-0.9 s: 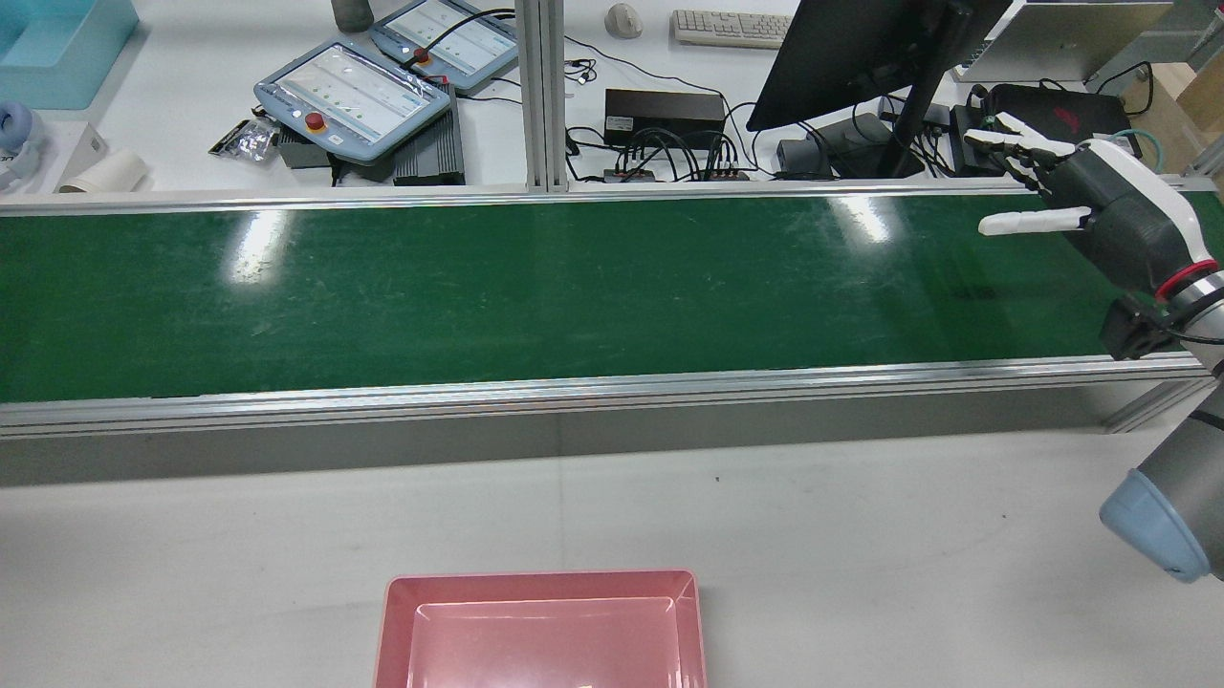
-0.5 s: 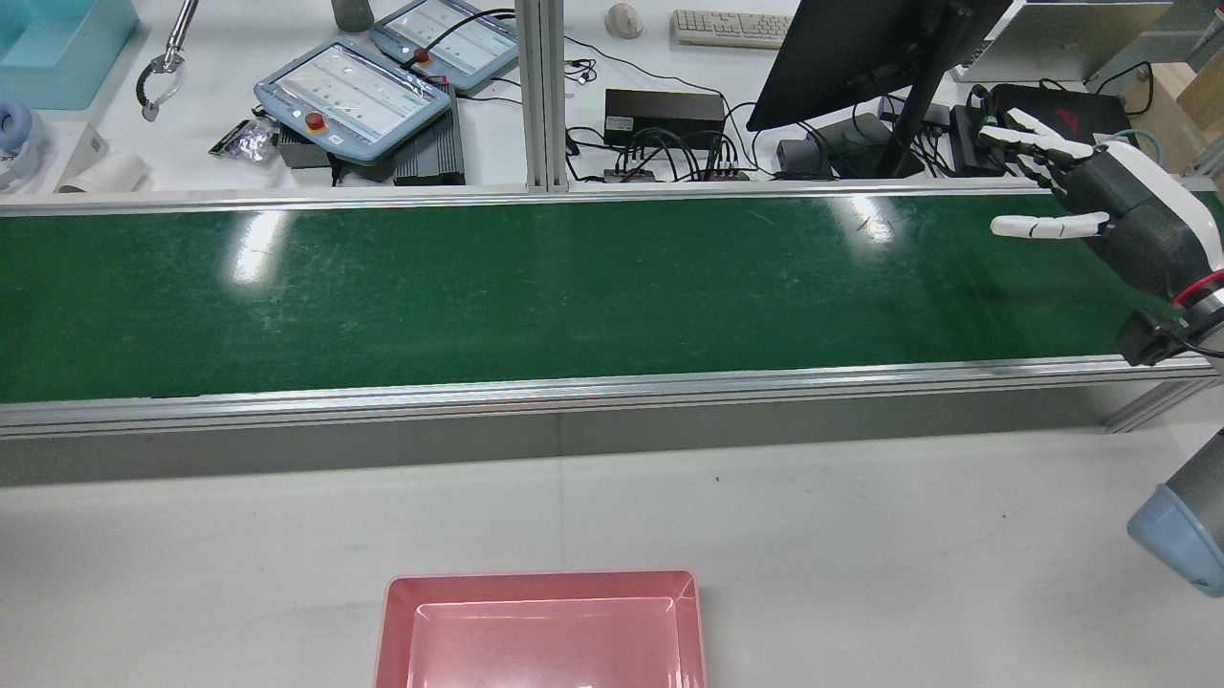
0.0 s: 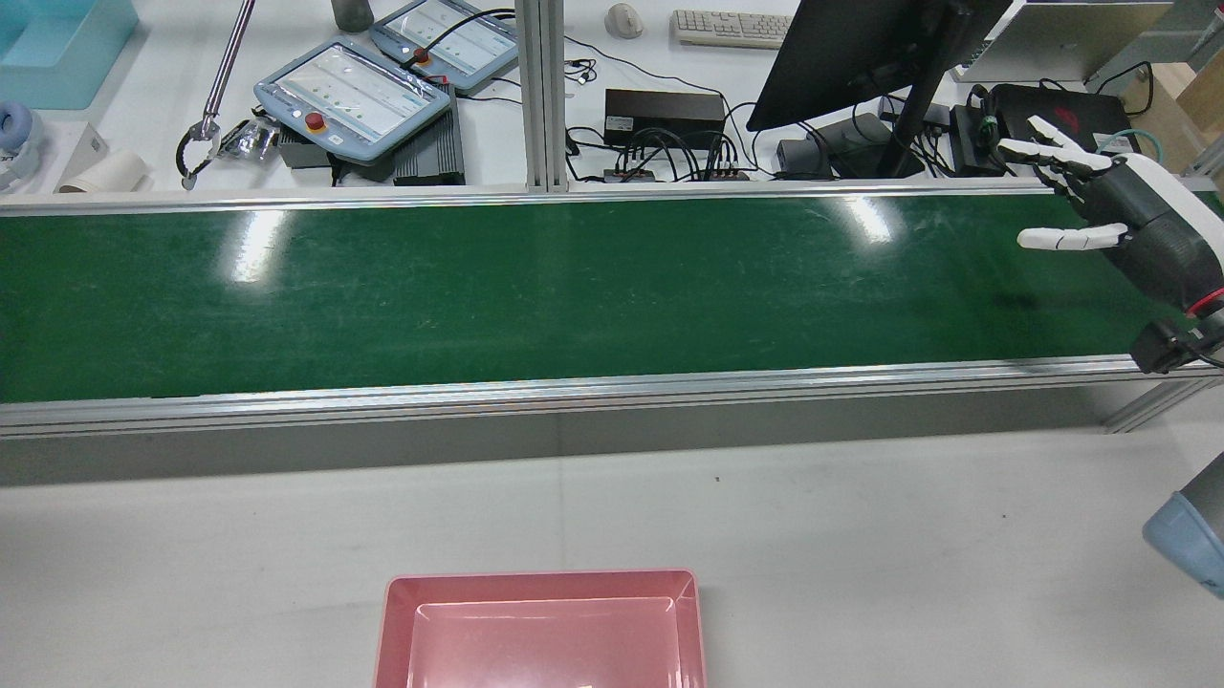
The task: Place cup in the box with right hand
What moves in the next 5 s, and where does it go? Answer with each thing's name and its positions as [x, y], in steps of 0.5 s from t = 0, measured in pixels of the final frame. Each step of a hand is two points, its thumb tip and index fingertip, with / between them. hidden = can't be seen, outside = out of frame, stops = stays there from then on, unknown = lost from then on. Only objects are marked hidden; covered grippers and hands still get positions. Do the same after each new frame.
blue plastic cup: hidden hidden hidden [147, 243] [280, 239] [403, 235] [505, 231] [598, 228] [702, 226] [779, 225] [822, 224]
five-fingered robot hand: [1019, 239]/[1000, 143] [1021, 233]/[1005, 142] [1023, 228]/[1010, 141] [1025, 222]/[1015, 140] [993, 228]/[978, 144] [961, 228]/[946, 146] [947, 232]/[930, 150] [940, 241]/[918, 154] [930, 256]/[910, 166] [923, 267]/[903, 176] [922, 271]/[899, 182]

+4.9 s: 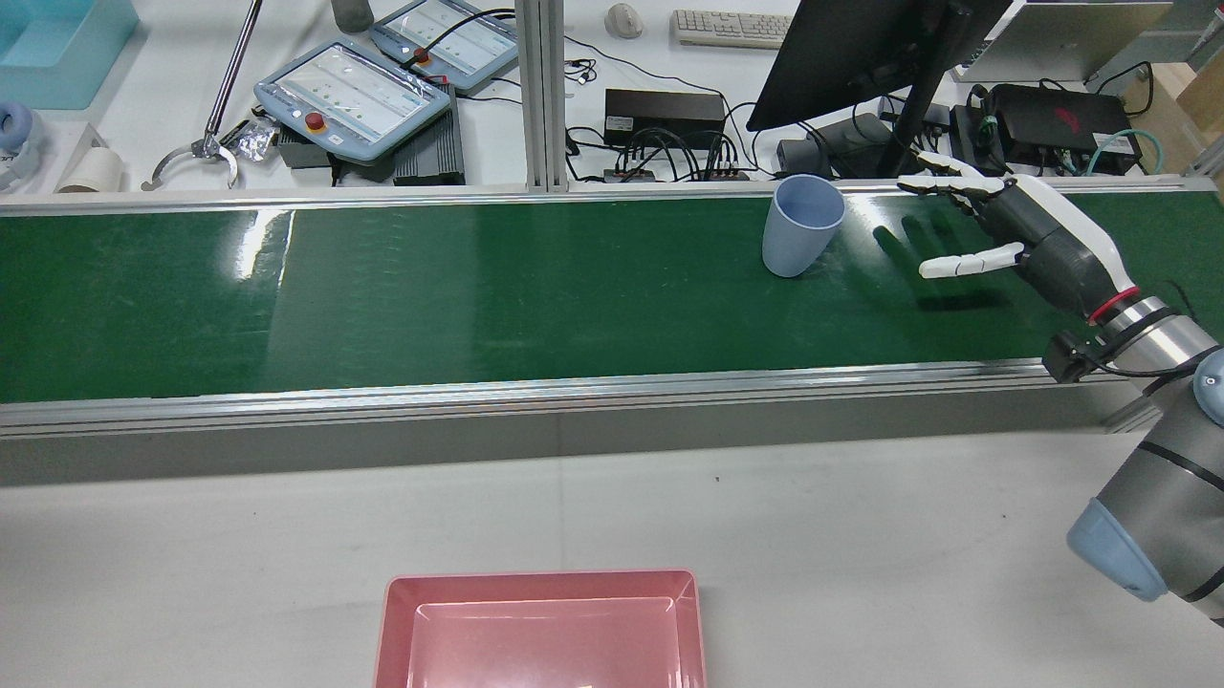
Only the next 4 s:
blue plastic cup: [801, 224] [888, 227] [956, 224] [952, 208] [837, 282] [630, 532] [568, 640] [656, 682] [655, 682]
five-fingered robot hand: [922, 269]/[899, 180] [922, 274]/[898, 188] [936, 253]/[908, 187] [941, 217]/[904, 165] [832, 318]/[785, 234] [641, 594]/[555, 489] [626, 686]/[485, 600] [638, 592]/[545, 493] [740, 405]/[690, 299]

